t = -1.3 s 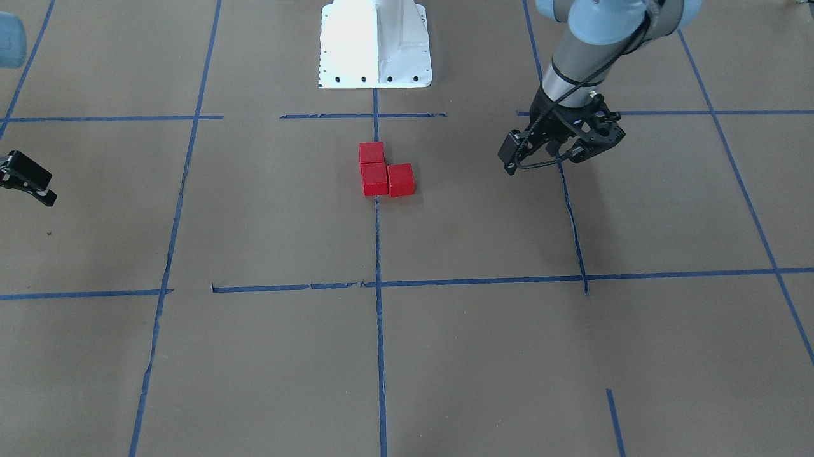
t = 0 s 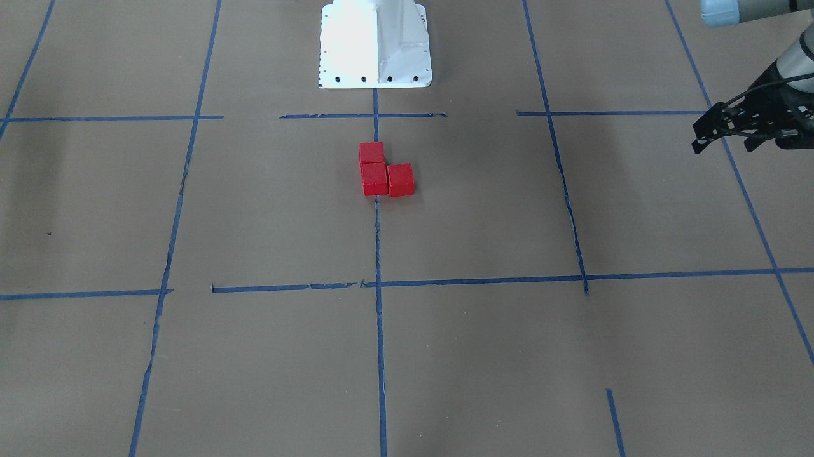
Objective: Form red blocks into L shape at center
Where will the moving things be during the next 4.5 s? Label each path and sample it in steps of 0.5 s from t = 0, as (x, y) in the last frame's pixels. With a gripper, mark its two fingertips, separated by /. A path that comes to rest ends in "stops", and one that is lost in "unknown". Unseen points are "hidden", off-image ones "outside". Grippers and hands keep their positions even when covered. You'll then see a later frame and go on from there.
robot's left gripper: (743, 147)/(695, 149) (805, 129)/(756, 129) outside/(806, 124) outside/(807, 122) stops

